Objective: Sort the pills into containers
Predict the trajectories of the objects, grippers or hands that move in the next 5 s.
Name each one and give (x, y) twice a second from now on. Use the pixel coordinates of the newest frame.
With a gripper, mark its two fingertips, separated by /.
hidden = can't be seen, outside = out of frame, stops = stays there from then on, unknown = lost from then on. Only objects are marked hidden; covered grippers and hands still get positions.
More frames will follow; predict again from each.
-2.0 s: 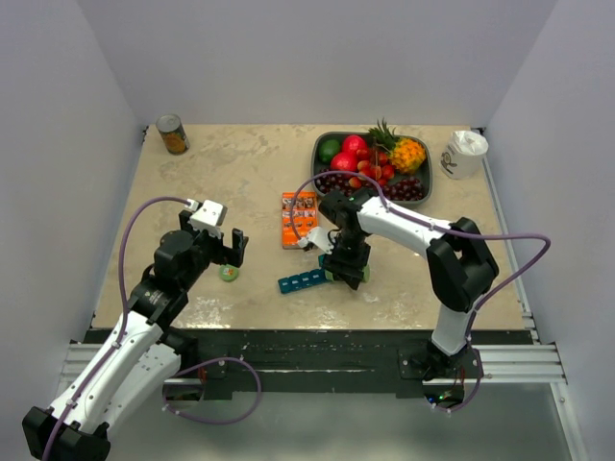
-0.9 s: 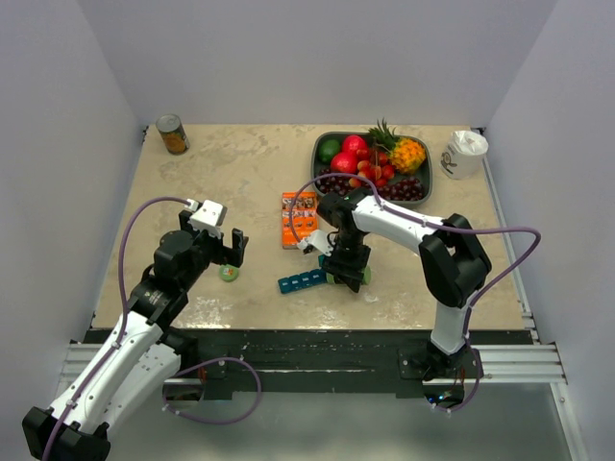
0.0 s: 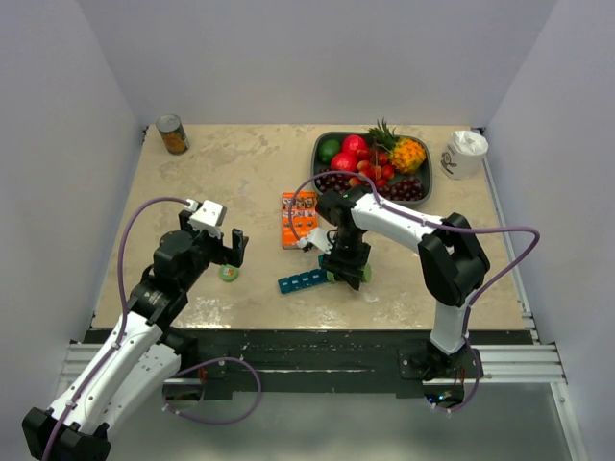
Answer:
green pill bottle: (349, 274) (348, 274) (348, 273) (348, 273) (345, 270) (345, 270) (345, 271) (346, 271) (344, 270) (343, 270) (347, 256)
robot's right gripper: (357, 287)/(361, 273) (357, 288)/(361, 273) (356, 286)/(360, 272) (356, 287)/(361, 273) (353, 284)/(358, 270) (353, 284)/(358, 270) (353, 284)/(358, 270) (354, 285)/(359, 271) (352, 286)/(357, 272) (349, 283)/(353, 268) (343, 271)/(345, 255)

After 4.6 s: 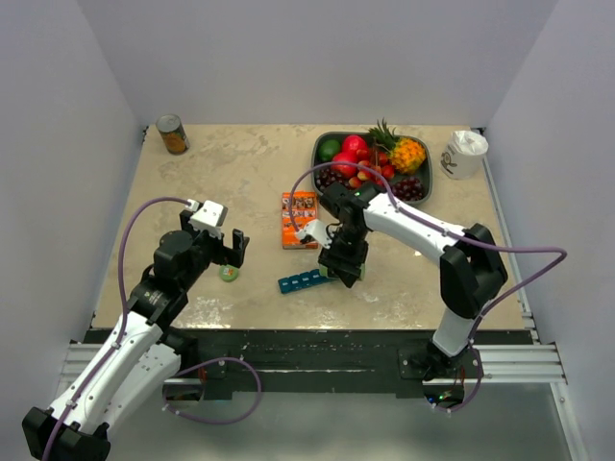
green pill bottle: (342, 270) (349, 251) (356, 232) (361, 224) (354, 265) (350, 271) stops
robot's right gripper: (349, 285)/(353, 270) (343, 249)/(345, 233) (386, 222)/(401, 199) (352, 239)/(358, 220) (359, 282)/(359, 266) (356, 287)/(357, 273) stops

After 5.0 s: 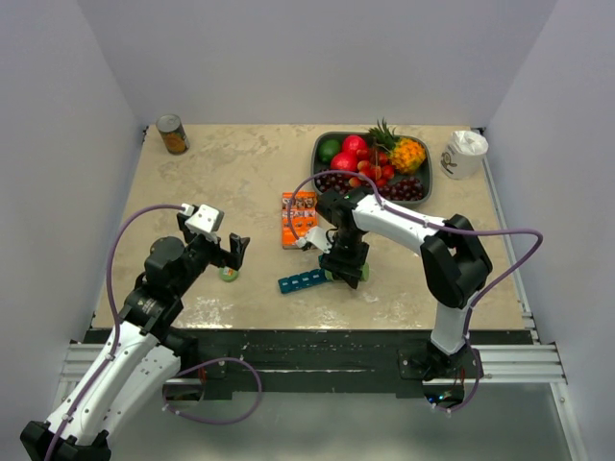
green pill bottle: (347, 273) (342, 262) (342, 249) (346, 236) (353, 237) (358, 244) (363, 251) (364, 251) (363, 255) (364, 264) (364, 272)
green bottle cap: (229, 272) (229, 272) (229, 272) (229, 272) (229, 272) (256, 264) (331, 243) (340, 243) (348, 247) (348, 255) (348, 262)
robot's left gripper: (215, 222)/(248, 237) (216, 223)/(248, 237) (228, 237)/(258, 242) (216, 275)/(247, 270) (219, 273)/(241, 270) (243, 256)/(260, 256) (330, 242)/(336, 246) (335, 241)/(341, 244) (343, 244)/(349, 247) (348, 238)/(356, 244) (347, 258)/(347, 270)
robot's right gripper: (355, 286)/(359, 271) (349, 279)/(353, 264) (351, 261)/(353, 241) (338, 252)/(342, 233) (342, 250)/(347, 231) (352, 268)/(355, 248) (359, 266)/(362, 247) (360, 270)/(362, 252) (358, 272)/(361, 254) (364, 267)/(368, 249) (358, 294)/(357, 278)

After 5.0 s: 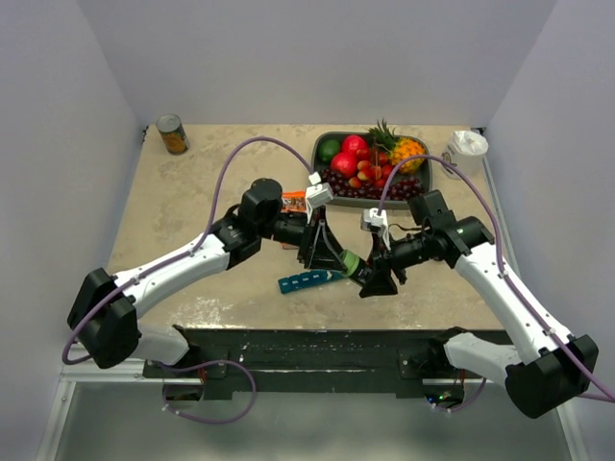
green pill bottle: (364, 273) (357, 267) (358, 263) (364, 255) (364, 260) (360, 271) (360, 269) (361, 264) (360, 271) (359, 271) (359, 258)
green bottle cap: (349, 262) (341, 257) (343, 255) (350, 249) (350, 253) (345, 264) (345, 261) (347, 256) (345, 264) (344, 264) (345, 251)
robot's left gripper: (347, 258)/(348, 270) (349, 252)/(345, 280) (321, 237)/(325, 268) (341, 239)/(356, 251) (348, 239)/(358, 247) (353, 248)/(350, 289) (319, 220)/(329, 251) (337, 244)/(356, 262) (346, 255)/(352, 270) (354, 252)/(347, 295) (320, 231)/(331, 258)
robot's right gripper: (359, 293)/(358, 277) (351, 289)/(346, 273) (353, 286)/(350, 266) (359, 273)/(360, 252) (360, 273)/(361, 253) (355, 294)/(350, 275) (355, 286)/(353, 267) (355, 283)/(354, 264) (355, 288)/(354, 270) (353, 297)/(348, 279) (356, 273)/(358, 254)

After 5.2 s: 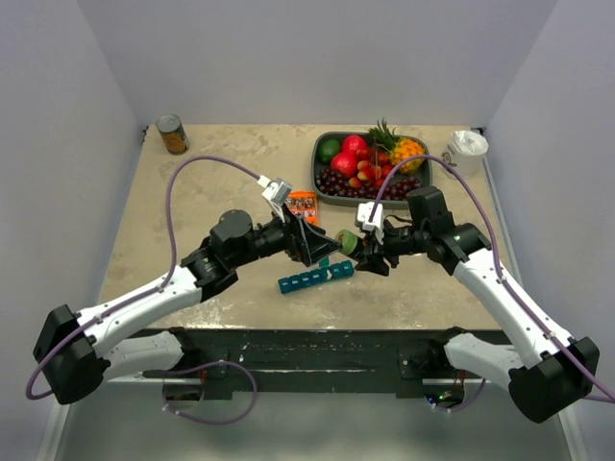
green pill bottle: (361, 249) (361, 249) (355, 261) (357, 260) (358, 257) (358, 256) (355, 258) (351, 261) (353, 260) stops
green bottle cap: (347, 242) (348, 242) (347, 252) (351, 249) (352, 246) (353, 245) (345, 249) stops
robot's left gripper: (325, 231)/(341, 244) (344, 235)/(354, 240) (352, 247)/(352, 264) (342, 236)/(342, 263) (331, 227)/(342, 253) (348, 229)/(359, 252) (354, 238)/(360, 253) (334, 248)/(339, 263) (320, 232)/(333, 253) (329, 248)/(344, 256) (336, 252)/(342, 263)
robot's right gripper: (356, 266)/(358, 247) (356, 264)/(358, 245) (347, 288)/(345, 273) (347, 285)/(345, 269) (350, 280)/(350, 263) (350, 280)/(350, 263) (350, 280)/(350, 263) (348, 281)/(347, 264) (352, 277)/(352, 260) stops

